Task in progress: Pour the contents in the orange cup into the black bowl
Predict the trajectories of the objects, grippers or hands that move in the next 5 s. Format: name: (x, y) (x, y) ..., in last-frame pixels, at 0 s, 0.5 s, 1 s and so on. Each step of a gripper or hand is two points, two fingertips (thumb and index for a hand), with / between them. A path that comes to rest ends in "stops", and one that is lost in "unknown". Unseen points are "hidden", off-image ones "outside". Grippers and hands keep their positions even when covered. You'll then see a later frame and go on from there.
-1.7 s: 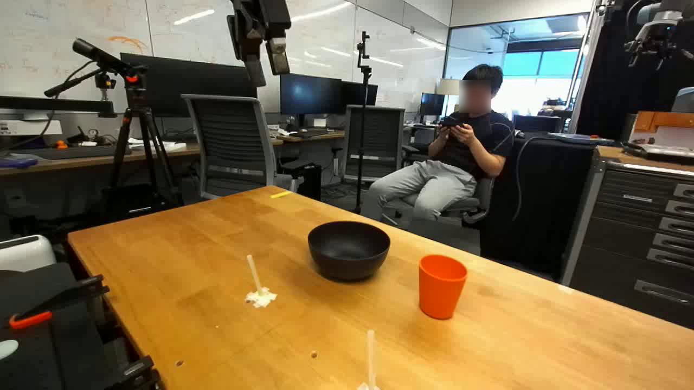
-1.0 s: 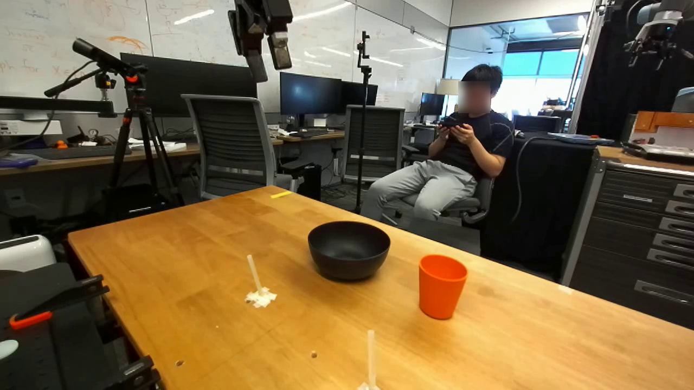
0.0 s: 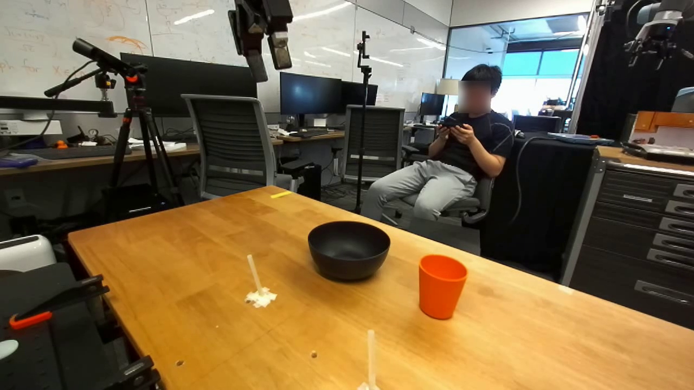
gripper: (286, 67)/(264, 81) (286, 67)/(264, 81) (286, 67)/(264, 81) (286, 67)/(264, 81) (286, 67)/(264, 81) (290, 69)/(269, 81) (336, 31)/(313, 47) (404, 17)/(377, 28) (443, 61)/(414, 63) (463, 101)/(435, 97) (467, 136)/(441, 128)

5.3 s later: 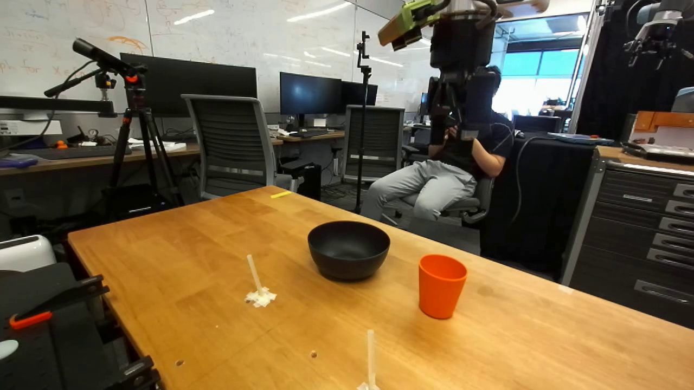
gripper: (464, 158)/(438, 146) (463, 191)/(440, 175) (474, 215)/(451, 195) (480, 213)/(456, 193) (475, 223)/(453, 202) (461, 268)/(443, 243) (457, 288)/(442, 260) (456, 292)/(441, 266) (454, 300)/(442, 280) (450, 296)/(447, 291) (453, 290)/(452, 289)

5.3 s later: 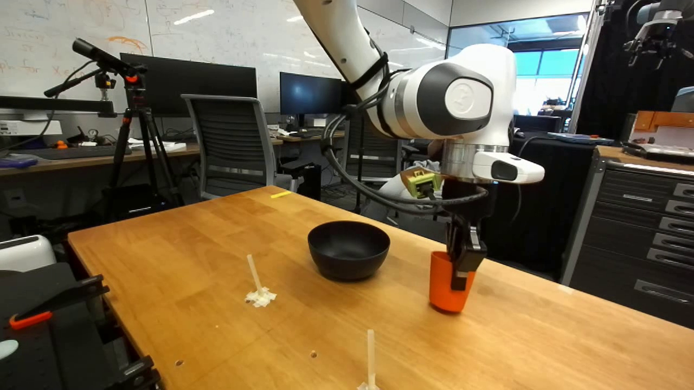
orange cup: (452, 282) (455, 280) (453, 272) (444, 255) (430, 232) (405, 222) (393, 238) (388, 232) (383, 225) (382, 220) (382, 213)
human hand on the right: outside outside outside outside (438, 165)/(426, 179) (455, 168)/(443, 182) stops
gripper: (458, 290)/(457, 289) (467, 293)/(466, 292) (458, 282)/(457, 280) (449, 267)/(449, 265) (434, 239)/(433, 238) (406, 226)/(406, 225) (391, 240)/(391, 240) (388, 229)/(389, 229) (376, 228)/(377, 227) (372, 224)/(373, 223) (372, 216)/(373, 215)

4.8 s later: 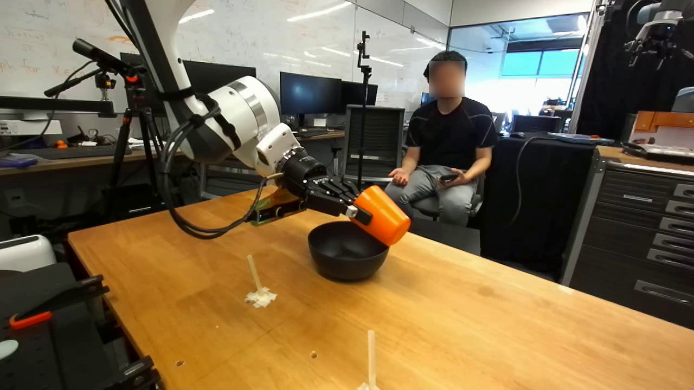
orange cup: (381, 216) (385, 210) (384, 215) (381, 215) (378, 216) (375, 216) (379, 213) (382, 209) (377, 201) (373, 195) (373, 190)
yellow and white discs: hidden hidden hidden hidden hidden (340, 244) (345, 259) stops
gripper: (371, 219)/(372, 218) (375, 213)/(376, 213) (374, 218)/(375, 217) (368, 219)/(369, 218) (363, 218)/(364, 217) (364, 220)/(366, 219) (368, 216)/(370, 215) (371, 212)/(373, 211) (366, 205)/(368, 204) (361, 199)/(363, 198) (362, 192)/(363, 191)

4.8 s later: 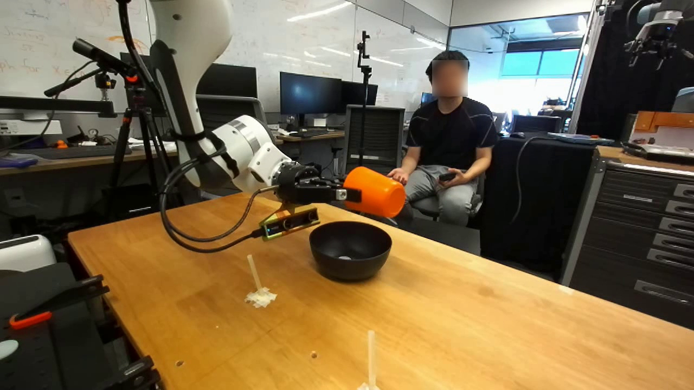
orange cup: (374, 192) (372, 187) (370, 182) (367, 177) (367, 176) (367, 175) (366, 174) (365, 170) (365, 164) (368, 162) (375, 166)
yellow and white discs: (345, 259) (345, 259) (342, 246) (339, 232) (347, 235) (349, 243) (348, 251) stops
gripper: (361, 195)/(363, 194) (359, 189)/(361, 189) (354, 185)/(356, 185) (353, 178)/(355, 177) (353, 179)/(356, 178) (353, 178)/(355, 178) (352, 174)/(354, 174) (350, 171)/(353, 170) (350, 166)/(352, 166) (347, 159)/(349, 159) (347, 161)/(349, 161)

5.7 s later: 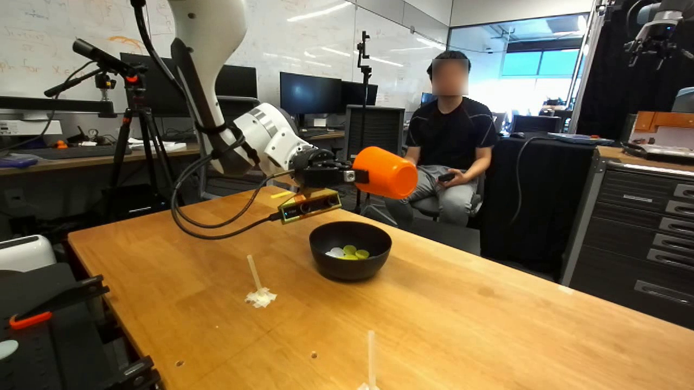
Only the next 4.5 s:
orange cup: (384, 172) (415, 164) (446, 156) (476, 153) (463, 226) (420, 265) (410, 256) (411, 241) (415, 234) (429, 241)
gripper: (369, 175)/(371, 175) (388, 163)/(390, 163) (415, 149)/(416, 148) (476, 153)/(476, 152) (476, 247)/(476, 244) (411, 283)/(410, 281) (434, 268)/(432, 266) (430, 248)/(428, 247) (427, 242)/(425, 241) (439, 250)/(437, 248)

